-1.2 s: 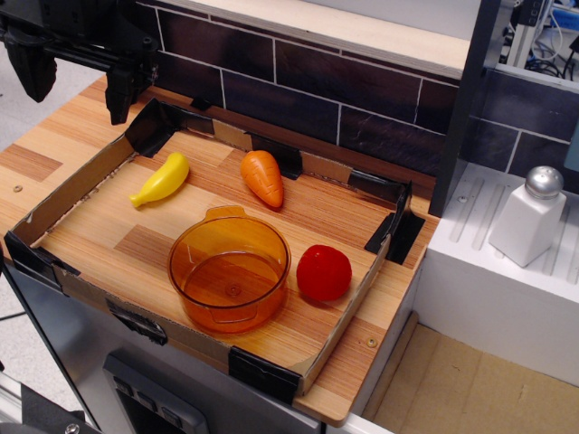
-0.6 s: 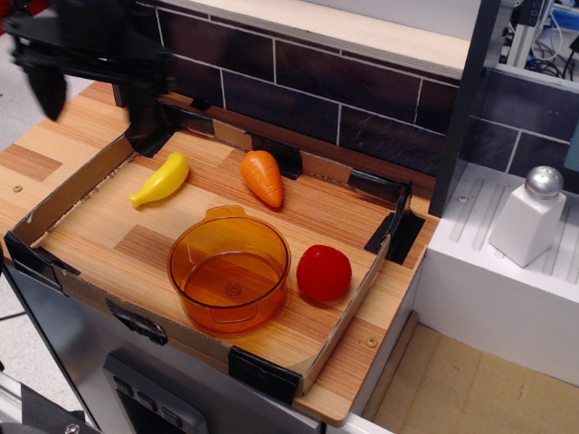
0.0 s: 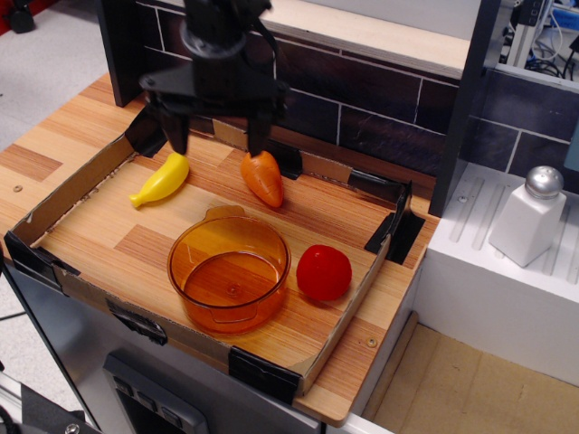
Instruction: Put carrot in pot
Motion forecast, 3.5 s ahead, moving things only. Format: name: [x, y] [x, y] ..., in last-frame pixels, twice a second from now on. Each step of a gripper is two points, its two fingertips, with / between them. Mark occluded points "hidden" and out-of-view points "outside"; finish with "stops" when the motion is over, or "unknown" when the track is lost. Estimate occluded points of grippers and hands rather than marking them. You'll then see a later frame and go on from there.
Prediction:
orange toy carrot: [262, 178] [263, 178] [264, 178] [260, 164] [254, 139] [223, 227] [234, 247] [246, 268]
black robot gripper: [180, 154]/[255, 156] [205, 169]/[271, 170] [229, 185]/[286, 184] [234, 179]/[289, 176] [225, 158]/[284, 154] [188, 224]/[250, 227] [172, 160]/[248, 155] [155, 95]/[246, 82]

